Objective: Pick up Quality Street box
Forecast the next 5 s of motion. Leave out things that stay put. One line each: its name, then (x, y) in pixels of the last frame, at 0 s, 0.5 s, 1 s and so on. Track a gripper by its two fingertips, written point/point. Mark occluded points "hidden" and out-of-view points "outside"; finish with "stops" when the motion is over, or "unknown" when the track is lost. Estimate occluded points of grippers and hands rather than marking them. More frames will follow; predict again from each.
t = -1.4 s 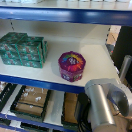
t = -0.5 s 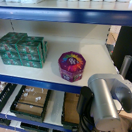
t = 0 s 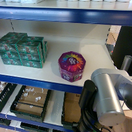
black two-finger gripper: outside outside outside (75, 119)/(89, 128) (75, 110)/(89, 119) (75, 101)/(88, 111) (74, 93)/(87, 105) (74, 85)/(86, 98) (74, 78)/(85, 92) (74, 73)/(84, 87) (75, 70)/(83, 85)

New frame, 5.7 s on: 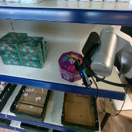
purple Quality Street box: (72, 66) (72, 67) (71, 67) (71, 65) (72, 64) (71, 63) (70, 63) (69, 63) (67, 66) (64, 70) (62, 74)
black two-finger gripper: (75, 69)/(82, 84) (74, 69)/(81, 85) (75, 68)/(79, 81) (76, 67)/(79, 78) (76, 66)/(80, 78) (76, 66)/(80, 77) (75, 66)/(80, 77) (75, 66)/(79, 78) (73, 69)/(77, 80) (71, 72)/(76, 84) (69, 77)/(74, 88)

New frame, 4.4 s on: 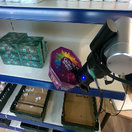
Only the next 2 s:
purple Quality Street box: (65, 69) (63, 73) (60, 78) (57, 86) (58, 96)
black two-finger gripper: (71, 72)/(76, 83) (69, 76)/(75, 87) (67, 80)/(73, 92) (66, 87)/(72, 98) (67, 94)/(73, 104)

